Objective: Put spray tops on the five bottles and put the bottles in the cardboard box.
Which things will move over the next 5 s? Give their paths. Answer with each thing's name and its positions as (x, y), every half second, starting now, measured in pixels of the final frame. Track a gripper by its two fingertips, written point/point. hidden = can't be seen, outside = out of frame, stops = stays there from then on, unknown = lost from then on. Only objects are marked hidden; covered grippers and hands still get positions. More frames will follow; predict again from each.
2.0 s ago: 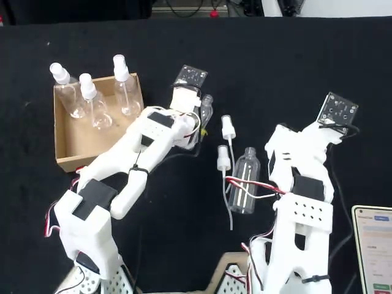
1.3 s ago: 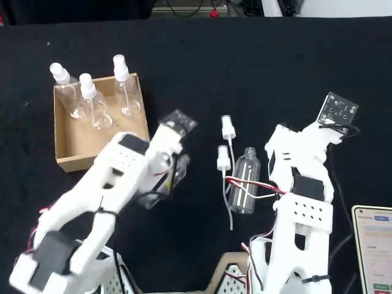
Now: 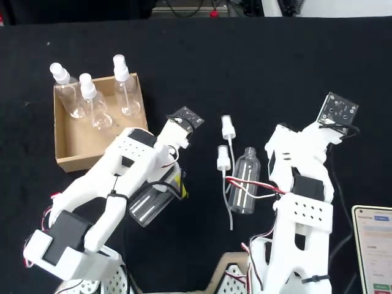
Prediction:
clear plastic bottle: (156, 198) (154, 195) (148, 192) (145, 190) (146, 188) (147, 186) (148, 185) (148, 186) (148, 185) (147, 183) (149, 176)
white spray top with tube: (230, 145) (230, 145) (230, 145) (230, 145) (230, 145) (230, 145) (230, 144) (234, 141) (235, 118) (217, 94) (199, 78)
left gripper: (162, 178)/(187, 197) (158, 178)/(180, 194) (150, 169)/(178, 183) (145, 164)/(175, 176) (144, 162)/(174, 173) (144, 159)/(174, 170) (143, 158)/(174, 169) (143, 159)/(174, 170) (143, 158)/(174, 168) (141, 154)/(172, 164) (142, 147)/(175, 157)
right gripper: (294, 146)/(301, 147) (294, 146)/(301, 147) (281, 143)/(290, 145) (250, 140)/(263, 140) (242, 133)/(258, 133) (234, 126)/(253, 125) (228, 126)/(244, 125) (229, 123)/(241, 122) (231, 100)/(243, 99) (209, 76)/(225, 75) (188, 61)/(207, 58)

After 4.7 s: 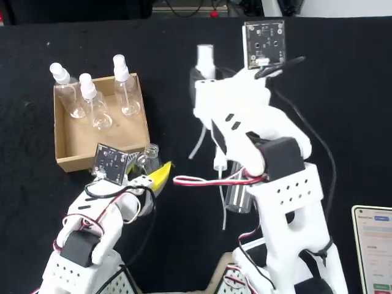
clear plastic bottle: (146, 181) (151, 173) (157, 164) (162, 156) stops
white spray top with tube: (205, 86) (194, 73) (183, 60) (172, 47) (158, 53) (165, 55) (163, 58) (161, 56) (160, 63) (167, 78) (159, 118)
left gripper: (139, 153)/(171, 162) (144, 143)/(177, 153) (149, 133)/(182, 145) (154, 124)/(187, 136) (155, 124)/(185, 139) stops
right gripper: (195, 68)/(214, 67) (183, 56)/(202, 53) (170, 44)/(191, 39) (158, 32)/(179, 24) (142, 40)/(165, 30) (150, 43)/(172, 33) (147, 47)/(169, 37) (146, 45)/(167, 34) (145, 51)/(166, 41) (151, 67)/(172, 57) (145, 107)/(164, 96)

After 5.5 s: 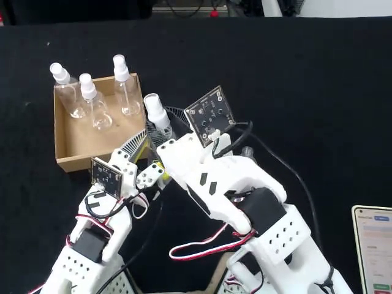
clear plastic bottle: (162, 157) (162, 158) (162, 158) (163, 158) (162, 157) (162, 157) (162, 157) (162, 157) (150, 152) (119, 140) (83, 137)
white spray top with tube: (160, 126) (163, 130) (164, 131) (164, 134) (164, 130) (163, 131) (162, 132) (163, 131) (149, 126) (115, 114) (77, 112)
left gripper: (153, 125)/(185, 140) (152, 125)/(184, 141) (152, 126)/(184, 142) (154, 126)/(185, 142) (156, 124)/(184, 140) (155, 124)/(185, 140) (155, 125)/(185, 140) (155, 124)/(185, 140) (141, 121)/(172, 133) (104, 113)/(138, 113) (67, 116)/(103, 109)
right gripper: (147, 118)/(165, 107) (151, 123)/(168, 112) (151, 126)/(169, 114) (153, 130)/(172, 116) (160, 120)/(178, 106) (163, 99)/(170, 96) (157, 111)/(164, 107) (167, 109)/(180, 98) (189, 109)/(207, 97) (228, 113)/(247, 108) (225, 122)/(242, 119)

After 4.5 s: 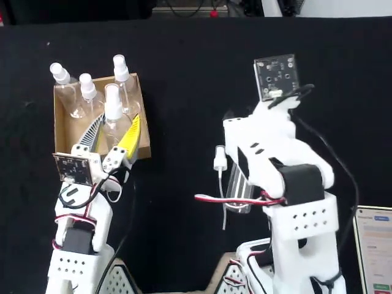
clear plastic bottle: (119, 140) (83, 137) (69, 130) (59, 123) (56, 123) (58, 129) (61, 130) (64, 127) (65, 128) (63, 127) (61, 126)
white spray top with tube: (115, 114) (77, 112) (60, 105) (48, 96) (43, 96) (47, 105) (50, 106) (54, 104) (55, 106) (52, 104) (50, 102)
left gripper: (104, 113)/(138, 113) (67, 116)/(103, 109) (49, 109)/(85, 99) (36, 99)/(72, 88) (32, 98)/(67, 87) (36, 106)/(70, 95) (40, 108)/(73, 99) (44, 108)/(76, 99) (45, 109)/(76, 100) (43, 108)/(74, 98) (40, 106)/(71, 96)
right gripper: (228, 113)/(247, 108) (225, 122)/(242, 119) (220, 132)/(235, 128) (215, 143)/(229, 138) (211, 149)/(225, 144) stops

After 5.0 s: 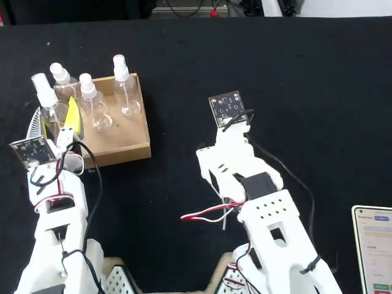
clear plastic bottle: (61, 126) (61, 125) (61, 125) (61, 125) (63, 129) (65, 132) (66, 132) (65, 130) stops
white spray top with tube: (50, 102) (50, 103) (51, 103) (51, 104) (54, 108) (57, 113) (58, 113) (57, 111) stops
left gripper: (40, 106)/(71, 96) (40, 106)/(71, 96) (40, 106)/(71, 95) (40, 105)/(70, 95) (44, 110)/(73, 101) (47, 116)/(77, 106) (48, 116)/(77, 107) (47, 113)/(76, 104) stops

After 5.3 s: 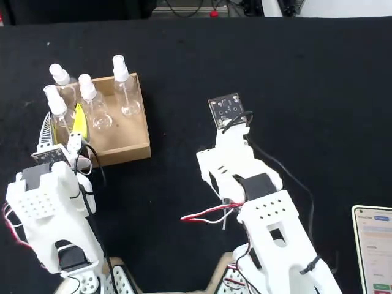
left gripper: (50, 111)/(78, 102) (49, 112)/(79, 102) (43, 114)/(73, 104) (43, 114)/(73, 104) (43, 114)/(73, 104) (42, 114)/(77, 103) (42, 116)/(78, 105) (42, 119)/(78, 107) (42, 121)/(77, 108) (42, 127)/(78, 115) (42, 134)/(79, 121)

